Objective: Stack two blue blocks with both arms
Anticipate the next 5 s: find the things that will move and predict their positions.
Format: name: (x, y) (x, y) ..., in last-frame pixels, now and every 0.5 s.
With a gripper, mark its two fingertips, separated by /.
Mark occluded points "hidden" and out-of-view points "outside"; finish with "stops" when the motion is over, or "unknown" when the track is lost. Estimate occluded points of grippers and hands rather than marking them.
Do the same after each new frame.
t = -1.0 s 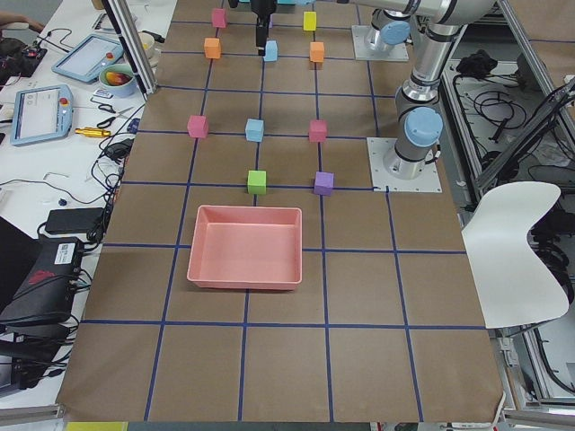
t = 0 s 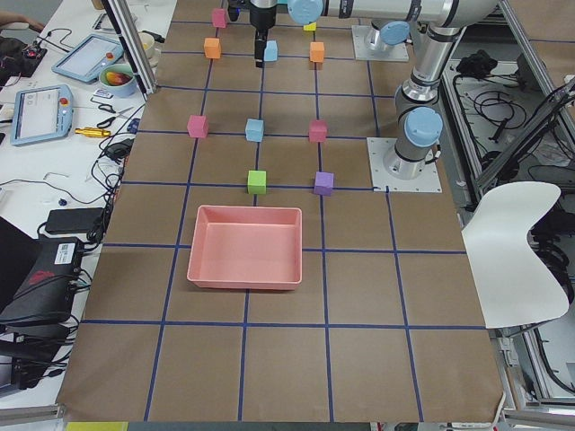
light blue block: (254, 130) (254, 130) (254, 130) (254, 130) (254, 130) (254, 130) (253, 127) (251, 118) (246, 86) (250, 75) (255, 75)
light blue block: (270, 51) hidden hidden hidden hidden hidden hidden hidden (261, 87) stops
left gripper: (259, 67)/(260, 60) (257, 88)/(257, 80) (254, 108)/(255, 100) (253, 126)/(253, 118) (253, 130)/(253, 123) (254, 134)/(254, 127) (252, 131)/(253, 123) (250, 122)/(251, 115) (247, 90)/(247, 83) (251, 78)/(251, 71) (255, 78)/(255, 71)
right gripper: outside outside outside (269, 55)/(269, 49) (265, 70)/(265, 64) (260, 86)/(260, 79) (254, 72)/(254, 65) (248, 53)/(248, 46) (246, 38)/(246, 31) (249, 40)/(249, 34) (250, 43)/(250, 36)

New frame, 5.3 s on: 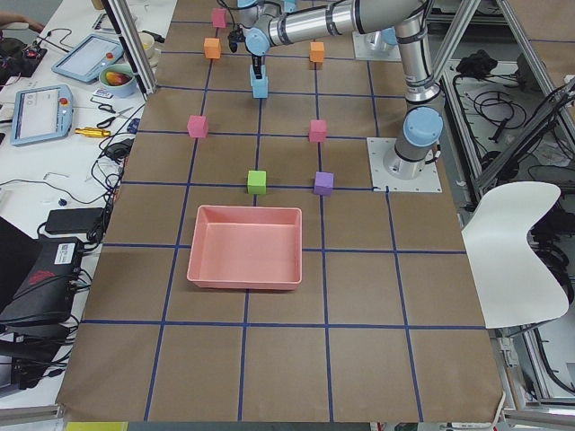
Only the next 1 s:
left gripper: (258, 79)/(258, 71) (250, 74)/(250, 66) (244, 71)/(244, 63)

